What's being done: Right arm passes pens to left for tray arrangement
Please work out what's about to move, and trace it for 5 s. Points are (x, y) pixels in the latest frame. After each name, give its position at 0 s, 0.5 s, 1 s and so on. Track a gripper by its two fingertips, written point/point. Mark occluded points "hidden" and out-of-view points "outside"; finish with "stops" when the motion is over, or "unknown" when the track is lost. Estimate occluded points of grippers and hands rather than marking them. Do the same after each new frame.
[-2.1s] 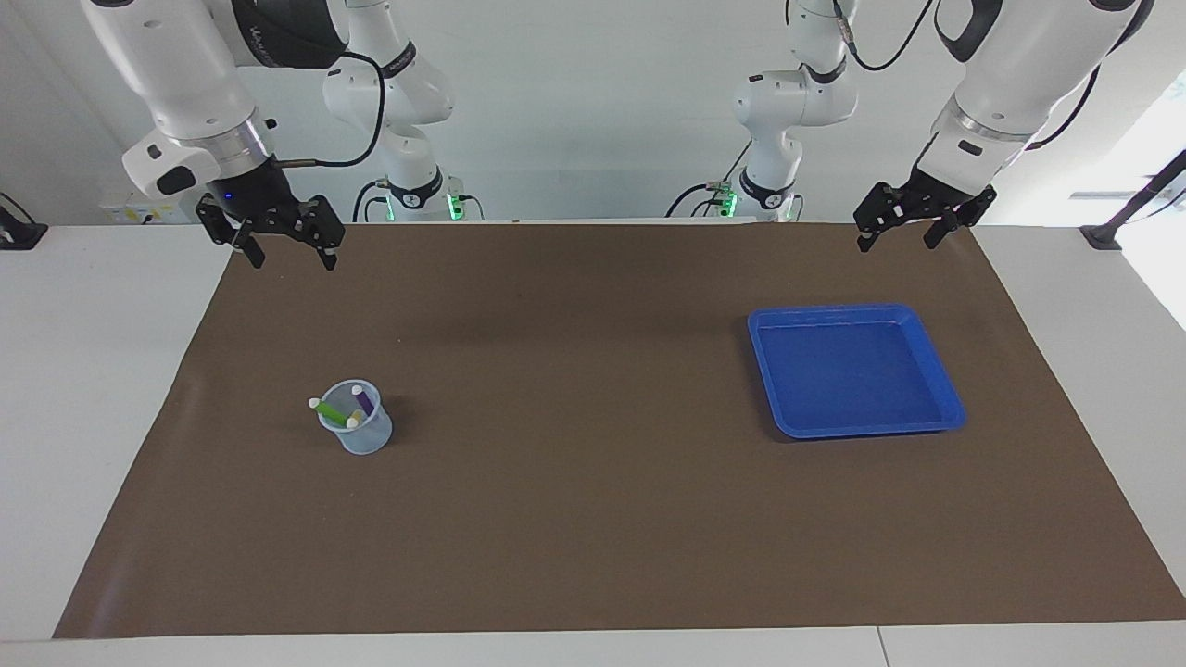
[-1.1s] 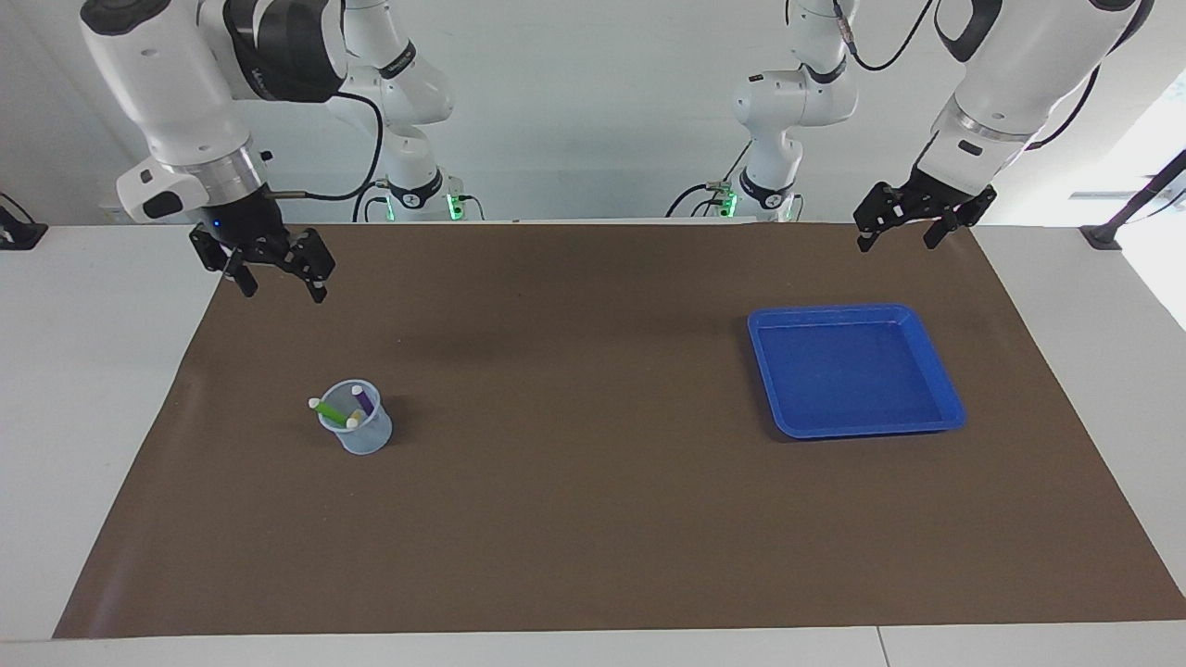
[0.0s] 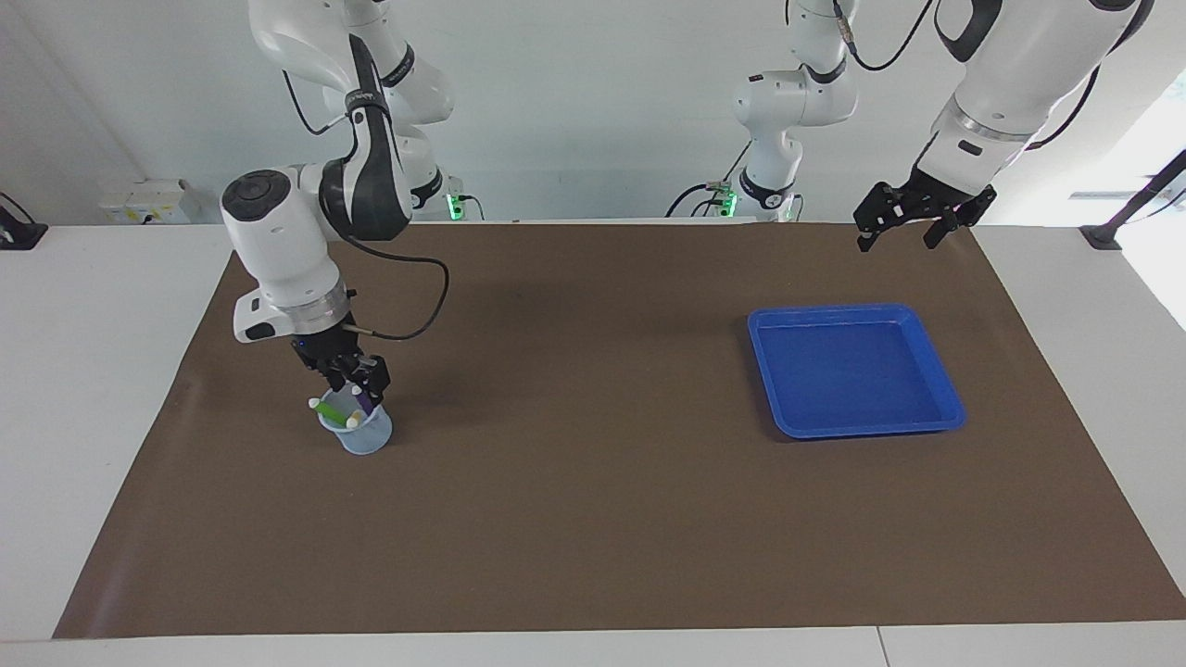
purple pen: (369, 411) (371, 413) (372, 411) (391, 389) (452, 352) (584, 314) (671, 274) (698, 257) stops
robot's left gripper: (866, 247)/(927, 242) (866, 247)/(927, 242) (866, 247)/(927, 242) (866, 247)/(927, 242) (858, 237)/(920, 234) (815, 220)/(866, 217) (777, 235)/(780, 211) (699, 273)/(697, 233) (692, 272)/(691, 235) (691, 268)/(690, 239) (697, 263)/(696, 255)
robot's right gripper: (342, 389)/(377, 403) (351, 396)/(380, 407) (358, 400)/(367, 404) (333, 355)/(343, 359) (400, 323)/(406, 326) (569, 284)/(572, 290) (638, 253)/(640, 259) (670, 232)/(673, 238) stops

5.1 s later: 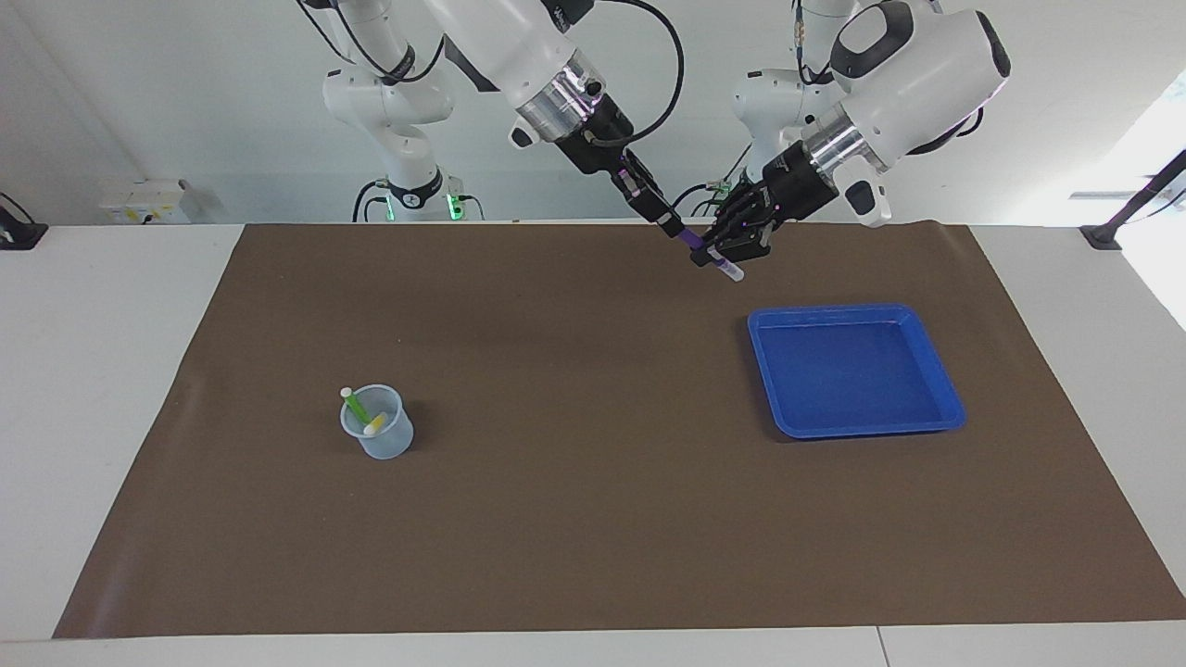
purple pen: (706, 252) (707, 252) (733, 257) (794, 283) (812, 319) (822, 355) (830, 387) stops
green pen: (363, 417) (363, 417) (363, 417) (363, 417) (363, 417) (363, 417) (363, 417) (363, 417) (363, 417) (355, 392) (407, 334)
robot's left gripper: (697, 262)/(696, 254) (697, 262)/(696, 254) (716, 265)/(715, 257) (793, 296)/(798, 292) (841, 355)/(850, 354) (829, 387)/(838, 387) (822, 394)/(831, 393) (811, 394)/(846, 392) (807, 394)/(854, 391) (825, 374)/(875, 370) (806, 325)/(850, 312)
robot's right gripper: (676, 226)/(679, 232) (674, 227)/(677, 234) (625, 240)/(647, 263) (506, 283)/(541, 306) (385, 316)/(440, 330) (312, 363)/(373, 366) (323, 396)/(382, 395) (324, 404)/(372, 401) (341, 403)/(352, 403) (325, 355)/(337, 354) (419, 304)/(429, 303)

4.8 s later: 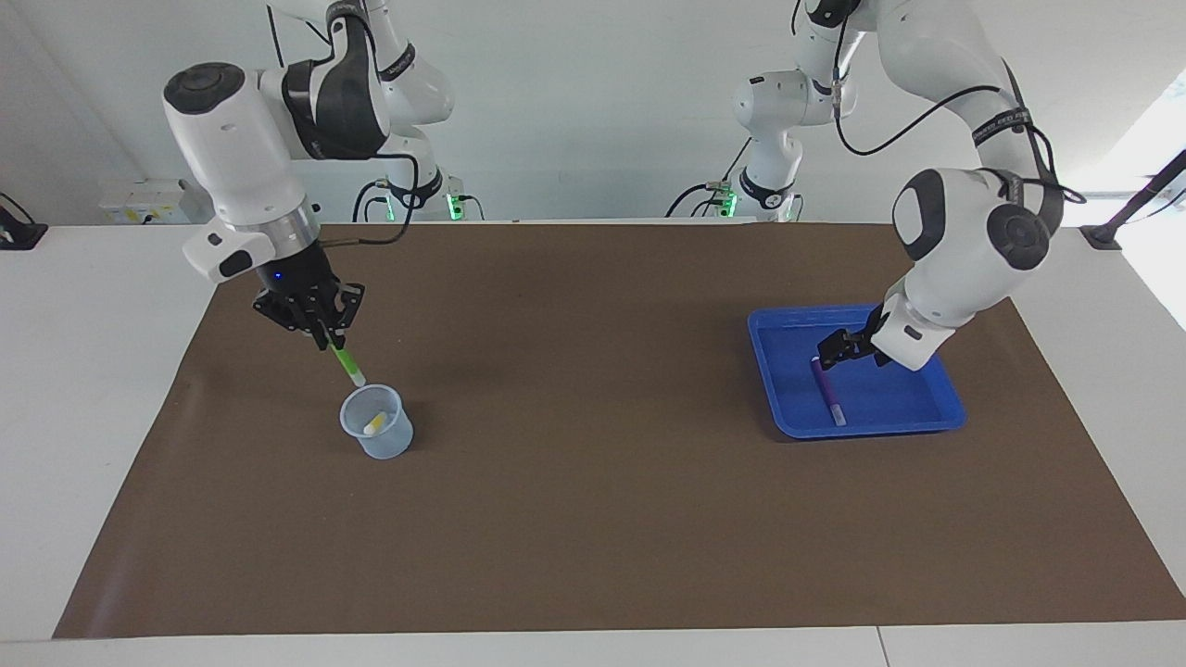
green pen: (343, 356) (492, 306) (621, 262) (667, 244) (676, 241) (674, 241) (673, 243) (676, 243) (726, 254) (804, 284) (827, 317)
robot's left gripper: (828, 340)/(878, 332) (791, 299)/(818, 277) (732, 293)/(734, 255) (701, 269)/(688, 226) (693, 276)/(675, 234) (687, 269)/(675, 243) (679, 257)/(675, 249) (681, 258)/(677, 250) (722, 270)/(719, 263) (850, 303)/(851, 298) (884, 346)/(892, 344)
robot's right gripper: (359, 315)/(370, 314) (492, 288)/(501, 289) (595, 243)/(602, 245) (639, 223)/(645, 226) (644, 223)/(651, 226) (644, 223)/(651, 226) (643, 226)/(649, 229) (637, 225)/(652, 230) (532, 268)/(571, 281) (411, 316)/(461, 323) (346, 374)/(400, 375)

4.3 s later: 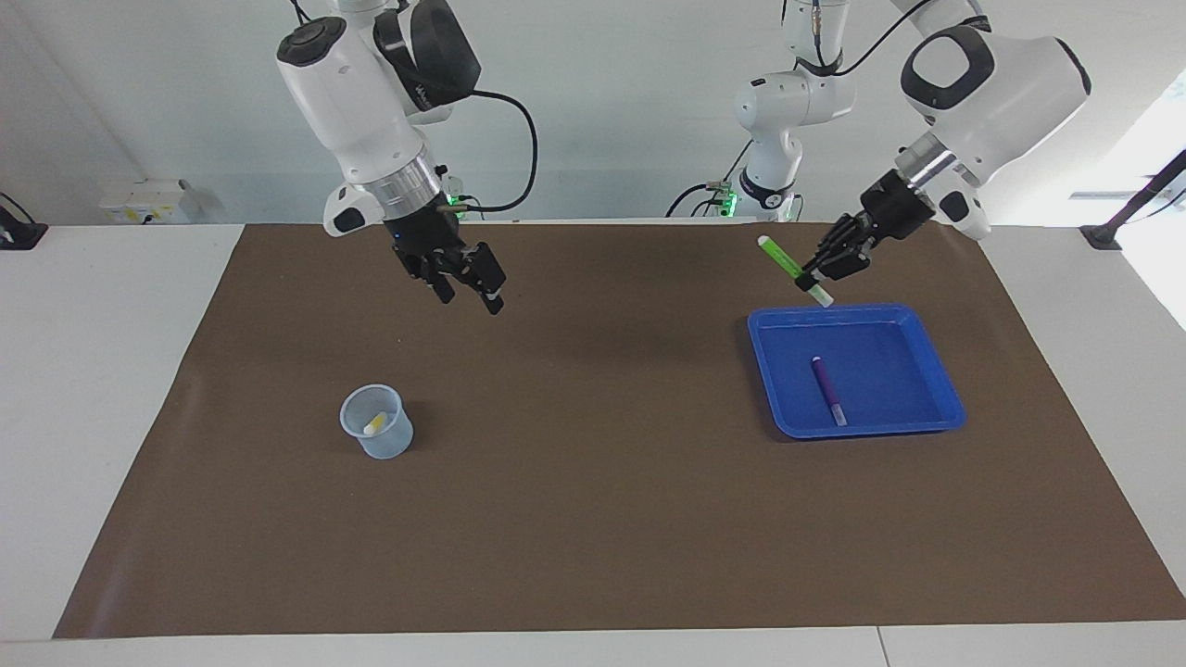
green pen: (795, 271) (818, 304) (841, 337) (863, 370) stops
yellow pen: (378, 424) (378, 424) (378, 424) (378, 424) (378, 424) (374, 424) (367, 416) (360, 386) (428, 363) (542, 339) (639, 307)
robot's left gripper: (803, 288)/(803, 282) (874, 329)/(880, 326) (881, 370)/(890, 368) (862, 383)/(870, 382) (850, 385)/(874, 382) (847, 384)/(892, 378) (882, 343)/(932, 339) (865, 302)/(895, 287) (835, 295)/(828, 260) (768, 291)/(742, 247) (700, 282)/(674, 240)
robot's right gripper: (448, 302)/(494, 311) (362, 350)/(416, 354) (349, 408)/(401, 405) (338, 432)/(386, 425) (342, 437)/(383, 431) (355, 442)/(373, 439) (352, 439)/(363, 437) (336, 394)/(348, 392) (405, 373)/(415, 374) (516, 348)/(523, 351) (599, 312)/(604, 317)

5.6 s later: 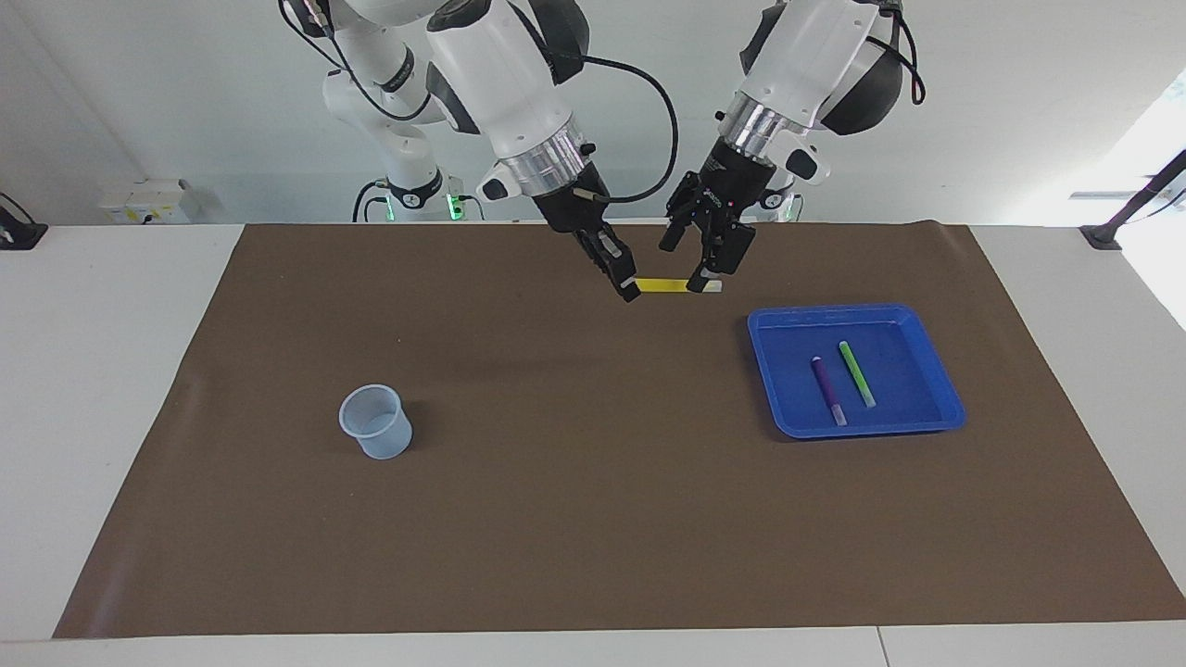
yellow pen: (673, 285) (673, 287) (673, 287) (673, 287) (675, 287) (682, 290) (725, 304) (834, 336) (905, 356) (927, 364) (912, 365)
robot's left gripper: (694, 290)/(666, 253) (700, 312)/(671, 275) (692, 313)/(672, 287) (687, 308)/(676, 295) (689, 306)/(684, 299) (694, 307)/(689, 301) (735, 321)/(729, 315) (847, 353)/(845, 347) (923, 375)/(926, 371) (926, 378)/(934, 376) (905, 378)/(913, 377)
robot's right gripper: (628, 293)/(634, 298) (628, 295)/(633, 299) (629, 294)/(634, 299) (628, 295)/(633, 300) (630, 294)/(635, 299) (624, 292)/(639, 302) (596, 289)/(633, 311) (474, 339)/(524, 353) (321, 346)/(379, 352) (245, 294)/(310, 302) (232, 261)/(298, 268)

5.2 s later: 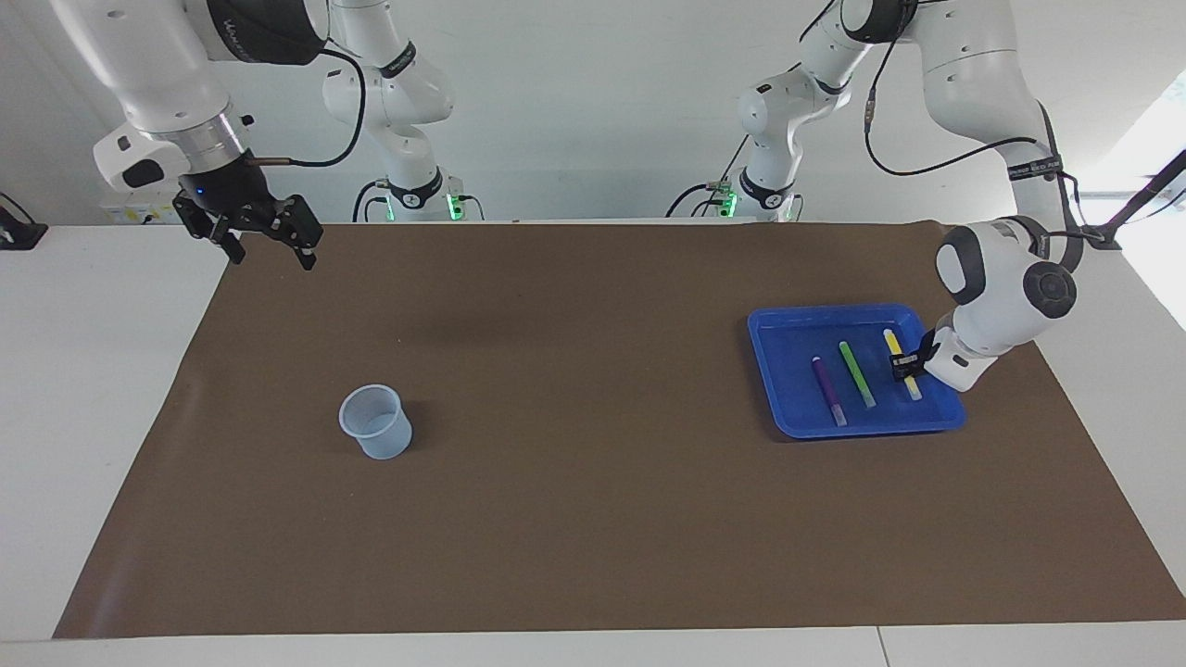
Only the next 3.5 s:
robot's left gripper: (900, 378)/(909, 377) (890, 382)/(918, 378) (895, 389)/(948, 386) (910, 337)/(973, 334) (892, 260)/(957, 259) (878, 258)/(941, 258) (881, 254)/(944, 255) (869, 254)/(932, 255)

